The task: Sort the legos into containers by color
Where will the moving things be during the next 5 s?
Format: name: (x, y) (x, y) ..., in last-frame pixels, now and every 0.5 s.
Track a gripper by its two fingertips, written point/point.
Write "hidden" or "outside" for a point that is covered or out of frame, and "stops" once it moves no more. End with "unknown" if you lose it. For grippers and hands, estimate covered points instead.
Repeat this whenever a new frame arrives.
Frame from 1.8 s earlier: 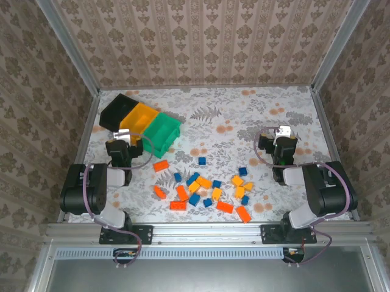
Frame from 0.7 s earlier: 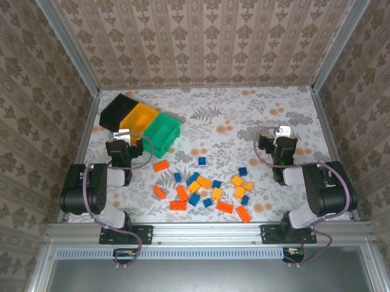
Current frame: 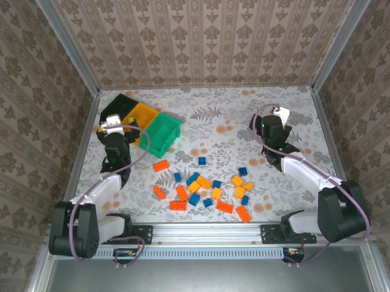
black bin: (118, 113) (118, 113) (118, 113) (121, 113) (138, 117) (159, 123) (171, 137) stops
yellow bin: (139, 122) (139, 122) (139, 122) (142, 123) (162, 124) (185, 125) (199, 136) stops
green bin: (160, 134) (160, 134) (160, 134) (163, 135) (186, 131) (213, 127) (227, 136) stops
robot's left gripper: (106, 126)/(128, 119) (96, 135)/(109, 119) (108, 142)/(121, 126) (116, 145)/(130, 130) (120, 144)/(136, 130) (128, 142)/(145, 131) (130, 144)/(147, 133) (132, 147)/(150, 136) (142, 149)/(163, 143) (142, 154)/(163, 150) (143, 158)/(164, 155)
robot's right gripper: (260, 117)/(281, 124) (214, 120)/(232, 127) (172, 131)/(188, 138) (174, 131)/(184, 136) (192, 125)/(194, 126) (223, 120)/(224, 120) (237, 127)/(238, 128) (236, 129)/(244, 130) (236, 139)/(250, 142) (241, 169)/(255, 171) (227, 175)/(239, 174)

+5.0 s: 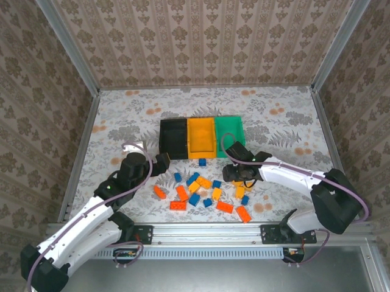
yellow lego brick: (237, 181) hidden hidden hidden hidden (230, 137) (230, 137) (230, 137) (230, 137) (230, 137) hidden
robot's left gripper: (143, 158)/(164, 155) (143, 161)/(163, 157) (143, 162)/(163, 158) (143, 162)/(163, 158) (143, 163)/(163, 159) (141, 165)/(161, 160) (140, 165)/(160, 159) (141, 165)/(161, 160) stops
robot's right gripper: (227, 175)/(239, 174) (231, 179)/(242, 178) (232, 183)/(239, 182) (226, 145)/(233, 145) (227, 129)/(234, 130) (226, 132)/(238, 135) (216, 180)/(229, 177) (205, 191)/(218, 185) (205, 210)/(218, 201) (203, 209)/(215, 200) (203, 205)/(211, 200)

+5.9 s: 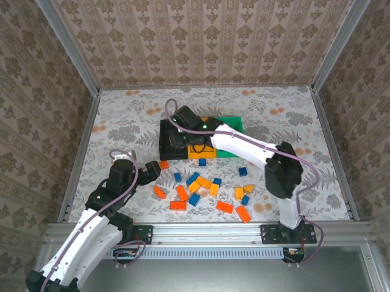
orange lego brick: (225, 207) (225, 207) (225, 207) (225, 207) (225, 207) (225, 205) (217, 189) (207, 166) (197, 142) stops
robot's right gripper: (174, 141)/(180, 139) (165, 135)/(176, 132) (186, 149)/(199, 146) (212, 208)/(224, 199) (219, 210)/(230, 200) (220, 210)/(225, 205) (211, 186)/(217, 183) (193, 129)/(198, 128) (192, 131)/(204, 129) (216, 161)/(231, 158) (235, 207)/(250, 202)

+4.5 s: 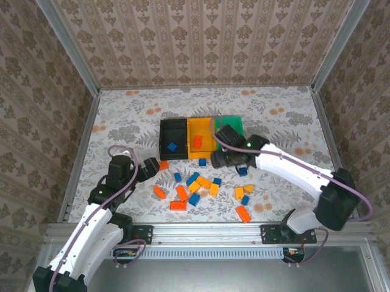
orange lego brick: (243, 214) (243, 214) (243, 214) (226, 184) (209, 155) (209, 149) (208, 143) (208, 138) stops
orange lego brick: (160, 192) (160, 192) (160, 192) (160, 192) (160, 192) (160, 192) (160, 192) (158, 193) (158, 196) hidden (205, 139)
robot's left gripper: (137, 170)/(154, 162) (138, 170)/(156, 162) (138, 170)/(155, 162) (138, 172)/(155, 163) (138, 172)/(156, 163) (140, 171)/(157, 162) (144, 185)/(162, 180) (150, 193)/(163, 187) (157, 192)/(161, 191) (177, 147)/(181, 146) (202, 127)/(206, 126)
robot's right gripper: (216, 160)/(230, 157) (235, 206)/(249, 202) (237, 216)/(248, 212) (234, 211)/(240, 209) (205, 153)/(211, 152) (195, 133)/(207, 132) (199, 137)/(212, 137) (208, 143)/(221, 142) (214, 145)/(228, 145) (223, 149)/(237, 149) (231, 153)/(245, 154)

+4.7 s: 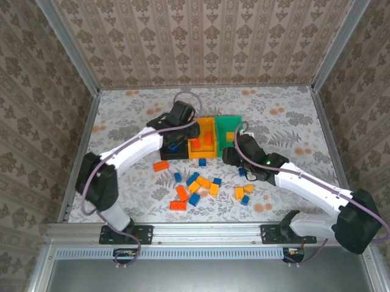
long yellow lego brick: (204, 182) (204, 182) (204, 182) (204, 182) (204, 182) hidden hidden hidden (208, 170) stops
yellow lego brick: (194, 187) (194, 187) (194, 187) hidden hidden hidden hidden hidden (199, 179) stops
robot's left gripper: (192, 131)/(196, 130) (201, 126)/(211, 126) (185, 132)/(205, 133) (167, 183)/(186, 187) (183, 190)/(199, 198) (191, 192)/(203, 200) (191, 192)/(201, 199) (191, 195)/(199, 202) (192, 196)/(197, 201) (179, 147)/(186, 148) (175, 136)/(182, 136)
robot's right gripper: (227, 152)/(241, 153) (235, 155)/(249, 156) (237, 157)/(252, 159) (236, 159)/(251, 160) (236, 159)/(251, 161) (237, 158)/(252, 160) stops

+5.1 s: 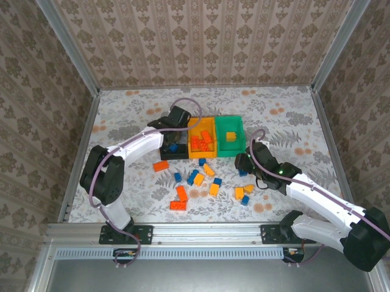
small blue lego brick: (243, 172) (243, 172) hidden hidden hidden hidden (171, 146) stops
robot's left gripper: (175, 135)/(182, 136) (167, 126)/(189, 128) (164, 157)/(185, 160) (149, 170)/(170, 169) (142, 176)/(163, 173) (139, 178)/(160, 175) (139, 179)/(161, 176) (160, 175)/(180, 174) (172, 175)/(185, 175) (177, 174)/(181, 175) (170, 137)/(175, 137)
robot's right gripper: (240, 158)/(254, 161) (240, 160)/(255, 163) (238, 169)/(253, 172) (240, 171)/(246, 172) (200, 147)/(207, 147) (169, 136)/(176, 134) (170, 136)/(184, 134) (203, 152)/(217, 150) (213, 154)/(227, 154) (215, 154)/(229, 154) (218, 157)/(232, 157)

